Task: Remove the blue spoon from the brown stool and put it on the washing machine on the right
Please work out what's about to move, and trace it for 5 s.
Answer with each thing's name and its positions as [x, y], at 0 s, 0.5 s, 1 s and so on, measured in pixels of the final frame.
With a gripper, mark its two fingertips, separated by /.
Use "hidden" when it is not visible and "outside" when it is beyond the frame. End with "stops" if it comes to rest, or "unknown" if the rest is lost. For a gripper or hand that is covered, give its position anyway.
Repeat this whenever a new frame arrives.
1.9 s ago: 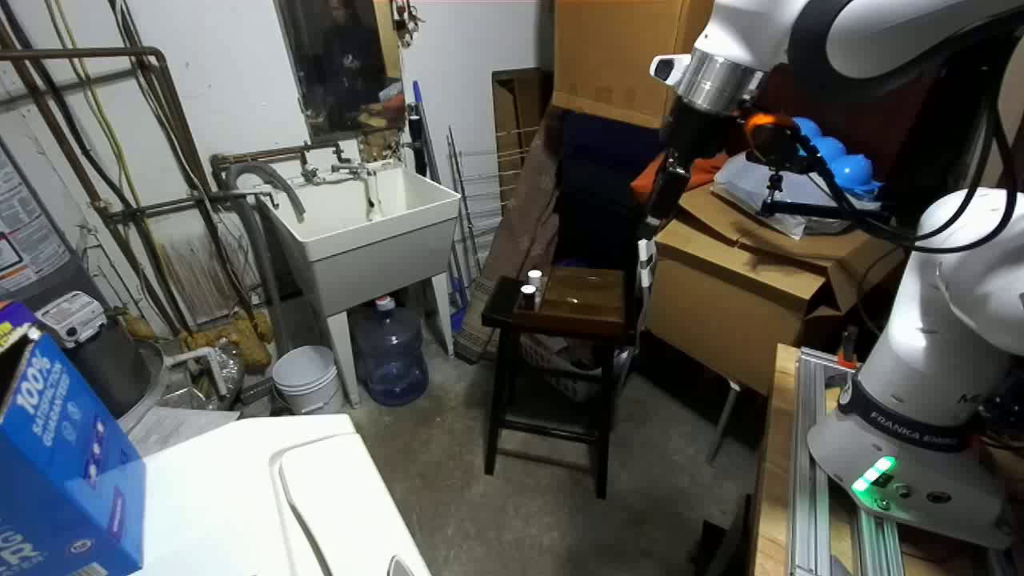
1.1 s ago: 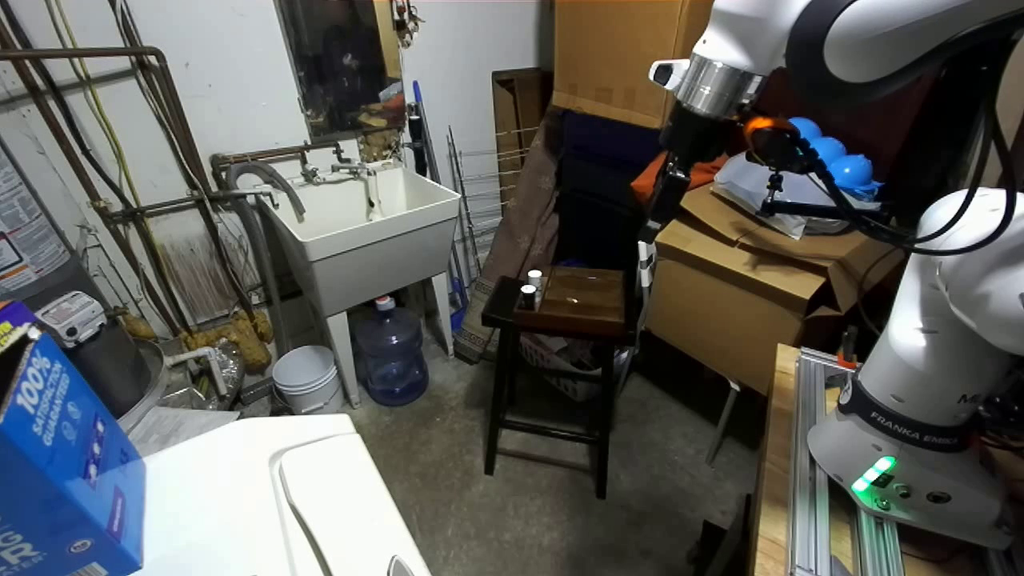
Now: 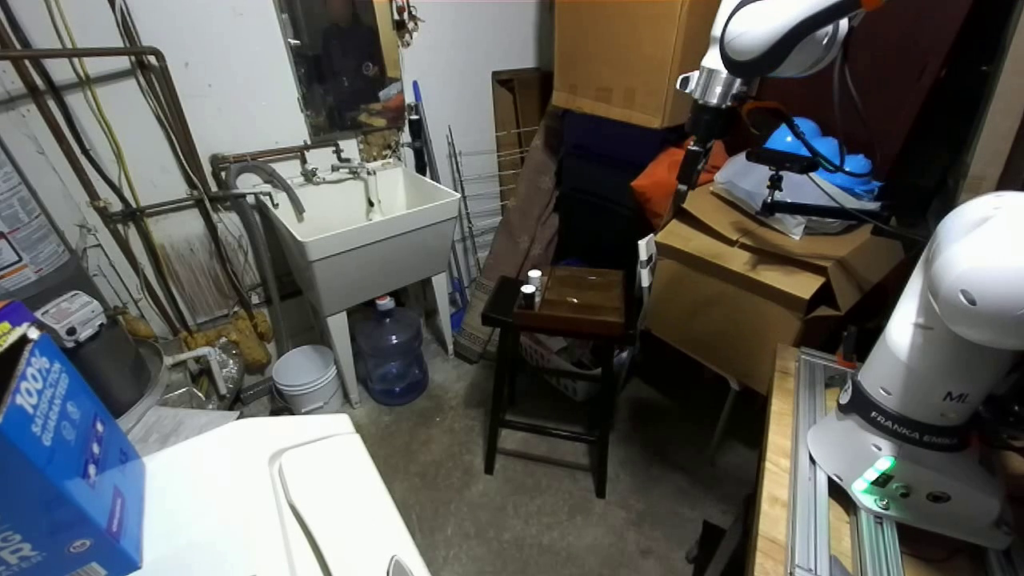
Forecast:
gripper: [689, 189]/[678, 202] [686, 185]/[673, 197] [678, 176]/[671, 186] [667, 192]/[663, 197] [664, 201]/[657, 204] [645, 185]/[634, 194] [632, 199]/[617, 210] [632, 205]/[615, 216] [623, 212]/[608, 223] [612, 242]/[597, 251] [612, 246]/[597, 254]

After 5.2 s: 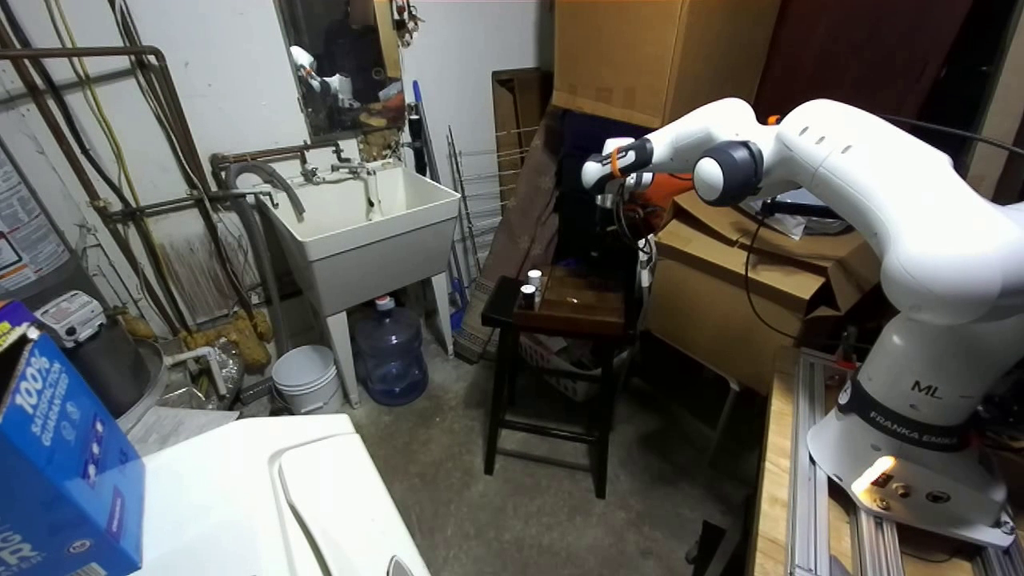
gripper: [613, 255]/[598, 262] [630, 265]/[608, 270] [636, 266]/[612, 269] [632, 262]/[606, 263] [623, 270]/[597, 269] [620, 271]/[594, 270] [618, 272]/[591, 271] [613, 272]/[587, 268] [610, 278]/[584, 274] [608, 281]/[583, 277] [602, 283]/[590, 281]

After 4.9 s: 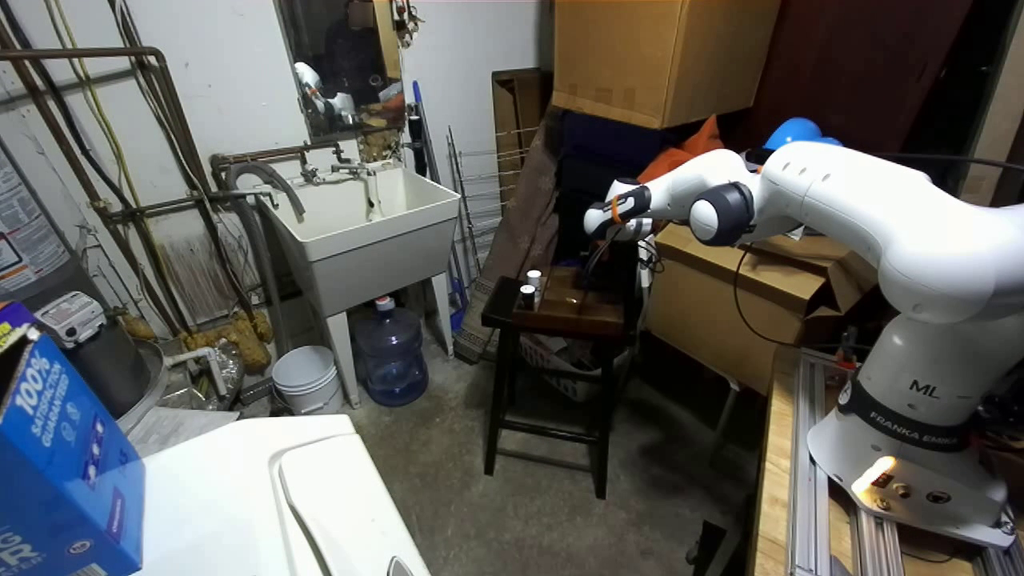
blue and white spoon: [571, 269] [570, 270] [570, 272] [571, 266] [573, 258] [577, 248] [575, 230] [548, 212] [512, 227] [501, 250] [476, 256]
gripper: [602, 283]/[589, 280] [597, 281]/[596, 281] [596, 268]/[595, 268] [592, 255]/[591, 255] [590, 250]/[590, 250] [599, 239]/[598, 239] [601, 220]/[600, 220] [575, 197]/[575, 197] [532, 202]/[531, 202] [520, 231]/[520, 232] [519, 233]/[519, 233]

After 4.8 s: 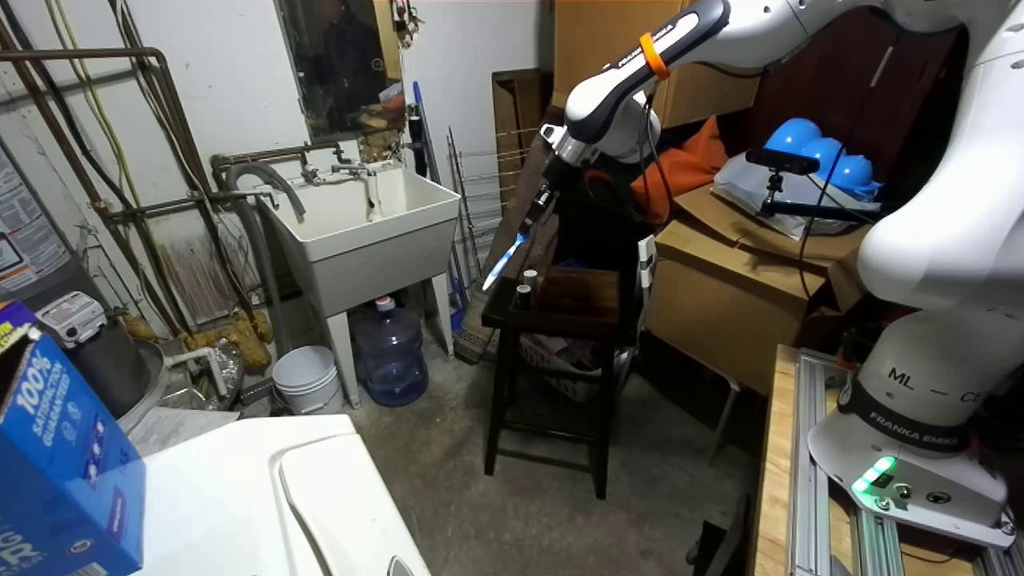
blue and white spoon: [504, 261] [435, 248] [371, 235] [371, 242] [365, 260] [330, 299] [283, 338] [279, 348] [246, 406] [218, 461] [212, 485]
gripper: [523, 231]/[522, 232] [473, 225]/[472, 225] [395, 201]/[395, 201] [392, 208]/[393, 208] [390, 215]/[390, 215] [348, 260]/[349, 260] [301, 284]/[301, 285] [295, 292]/[295, 293] [258, 340]/[258, 340] [239, 399]/[239, 399] [236, 424]/[237, 425]

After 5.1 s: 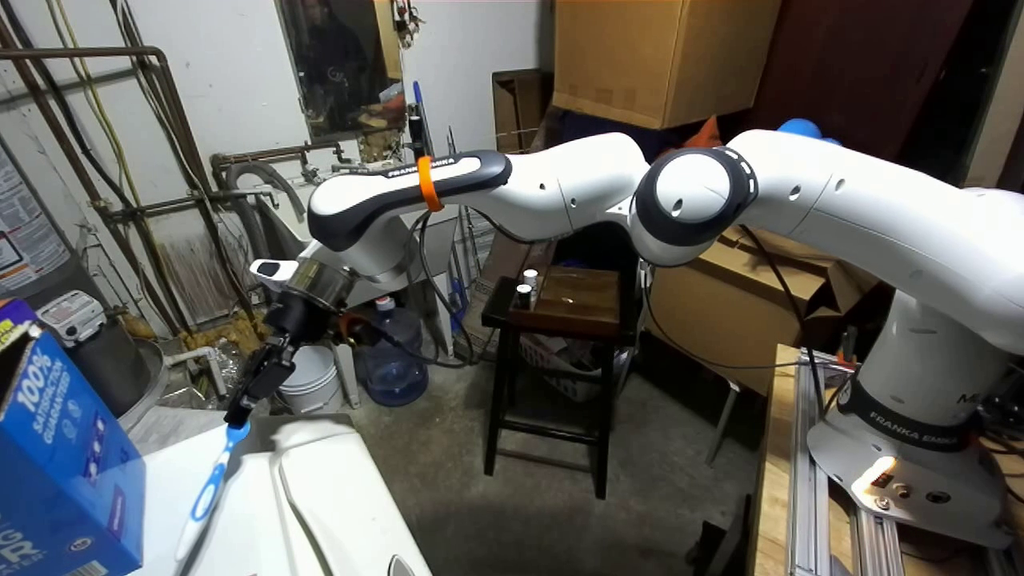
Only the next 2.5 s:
blue and white spoon: [211, 488] [219, 499] [228, 508] [237, 517] [247, 523] [253, 514]
gripper: [237, 425]/[237, 425] [244, 436]/[244, 437] [248, 448]/[248, 448] [244, 452]/[244, 453] [245, 450]/[247, 457] [247, 436]/[252, 449]

